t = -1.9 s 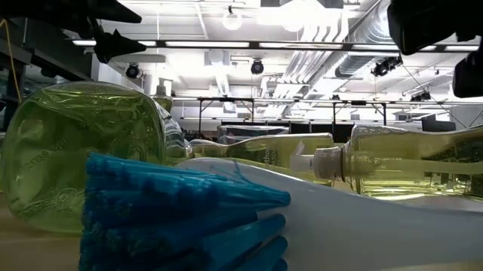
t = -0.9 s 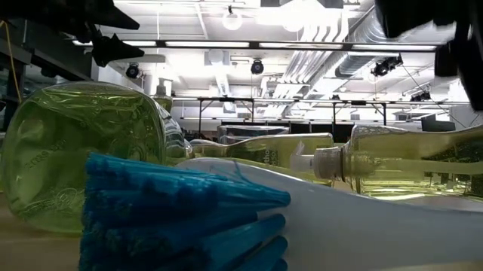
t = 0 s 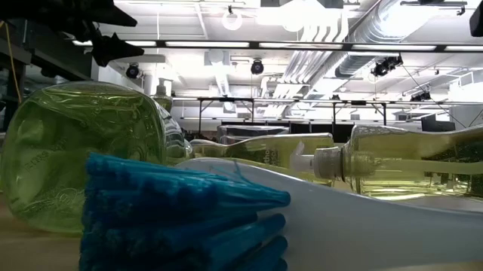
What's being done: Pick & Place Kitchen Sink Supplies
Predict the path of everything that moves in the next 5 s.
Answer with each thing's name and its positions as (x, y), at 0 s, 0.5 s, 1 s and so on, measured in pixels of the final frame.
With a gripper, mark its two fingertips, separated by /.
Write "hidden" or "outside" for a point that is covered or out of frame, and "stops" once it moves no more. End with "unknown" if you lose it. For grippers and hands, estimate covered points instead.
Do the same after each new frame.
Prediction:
yellow soap pump bottle: (438, 162) (438, 162) (439, 162) (440, 159) (441, 153) (420, 123) (383, 66) (295, 51) (228, 38) (206, 25) (201, 21)
robot's left gripper: (144, 52)/(137, 25) (142, 55)/(136, 29) (142, 54)/(135, 27) (142, 55)/(135, 28) (142, 54)/(134, 27) (141, 55)/(134, 28) (141, 55)/(133, 26) (143, 40)/(128, 6) (160, 19)/outside (183, 6)/outside outside
robot's right gripper: outside outside outside outside outside outside/(474, 175) (376, 98)/(381, 108) (269, 76)/(288, 80) (199, 50)/(220, 56) (184, 35)/(203, 43) (174, 21)/(190, 34)

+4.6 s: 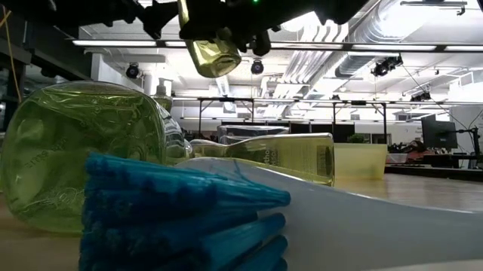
yellow soap pump bottle: (204, 23) (200, 21) (196, 19) (192, 17) (192, 18) (192, 19) (193, 26) (207, 35) (205, 53) (189, 87) (185, 107)
robot's left gripper: (185, 3)/outside outside outside outside outside outside outside (201, 4)/outside (198, 22)/(196, 7) (179, 55)/(191, 50) (184, 67)/(199, 68)
robot's right gripper: (183, 34)/(201, 42) (174, 21)/(189, 34) (173, 22)/(187, 35) (171, 23)/(185, 36) (172, 25)/(185, 37) (172, 26)/(185, 39) (169, 26)/(188, 43) (206, 27)/(227, 36) (215, 22)/(236, 32) (225, 26)/(249, 37) (222, 46)/(247, 54)

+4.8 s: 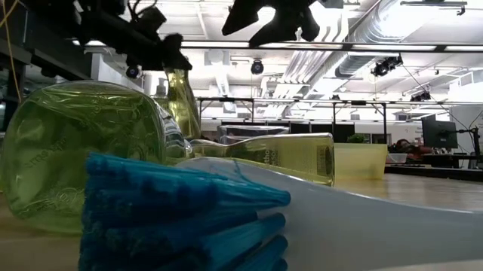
yellow soap pump bottle: (182, 105) (190, 111) (188, 120) (189, 122) stops
robot's left gripper: (177, 67)/(191, 66) (188, 78)/(204, 78) (181, 107)/(198, 106) (183, 110)/(200, 109) (185, 112)/(204, 111) (184, 116)/(204, 114) (182, 105)/(202, 104) (175, 86)/(194, 85) (161, 60)/(170, 54) (151, 33)/(150, 17) (133, 36)/(127, 20)
robot's right gripper: (225, 35)/(249, 45) (220, 56)/(246, 64) (223, 53)/(250, 61) (224, 54)/(250, 61) (225, 57)/(252, 64) (225, 57)/(251, 65) (226, 59)/(252, 67) (227, 63)/(253, 70) (223, 77)/(242, 87) (234, 70)/(244, 86) (245, 55)/(251, 75)

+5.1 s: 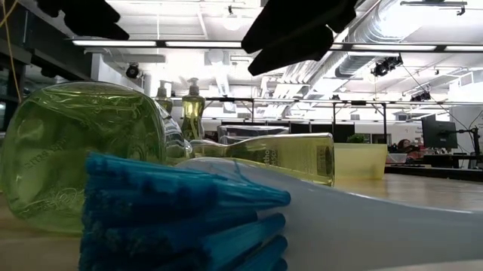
blue sponge: hidden hidden hidden hidden hidden hidden hidden (249, 113) (240, 91) (243, 104) (246, 110)
robot's left gripper: (130, 35)/(121, 17) outside outside outside outside outside outside outside outside (105, 2)/outside (121, 18)/outside
robot's right gripper: (246, 52)/(252, 73) (269, 114)/(259, 127) (286, 196)/(270, 182) (278, 205)/(276, 197) (276, 202)/(276, 200) (277, 202)/(277, 201) (290, 188)/(290, 188) (279, 114)/(279, 114) (258, 93)/(258, 93) (261, 110)/(261, 110) (266, 115)/(266, 115)

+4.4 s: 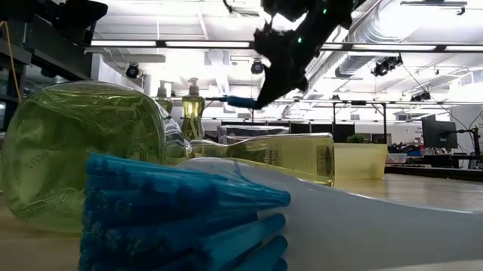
blue sponge: (243, 102) (245, 109) (248, 115) (250, 120) (250, 121) (250, 126) (248, 135) hidden hidden hidden hidden
robot's left gripper: (105, 2)/outside (115, 12)/outside (127, 26)/outside (127, 26)/outside (126, 25)/outside (126, 26)/outside (125, 29)/(100, 1) stops
robot's right gripper: (258, 107)/(259, 107) (268, 116)/(268, 116) (260, 113)/(260, 113) (261, 123)/(261, 123) (261, 123)/(262, 123) (257, 119)/(258, 119) (256, 134)/(257, 134) (255, 133)/(258, 135) (254, 108)/(261, 116) (266, 60)/(268, 78) (298, 45)/(297, 68)

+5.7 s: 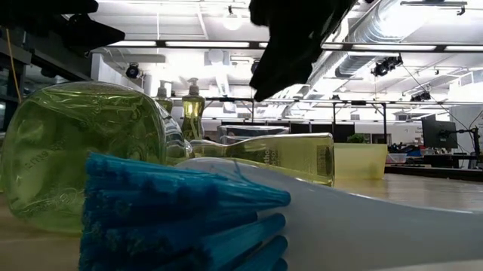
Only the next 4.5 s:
yellow soap pump bottle: (264, 158) (264, 158) (264, 158) (264, 157) (256, 144) (235, 111) (226, 39) (187, 24) (168, 13) (165, 11)
robot's left gripper: (124, 31)/(97, 2) (124, 31)/(97, 1) (124, 31)/(97, 1) (123, 32)/(96, 1) (123, 32)/(96, 1) (123, 31)/outside (124, 27)/outside outside outside outside
robot's right gripper: (253, 88)/(257, 101) (268, 113)/(273, 126) (293, 165)/(296, 167) (302, 193)/(305, 188) (296, 190)/(300, 183) (248, 145)/(264, 139) (215, 71)/(240, 73) (164, 45)/(189, 54) (139, 10)/(160, 28) (136, 10)/(156, 29)

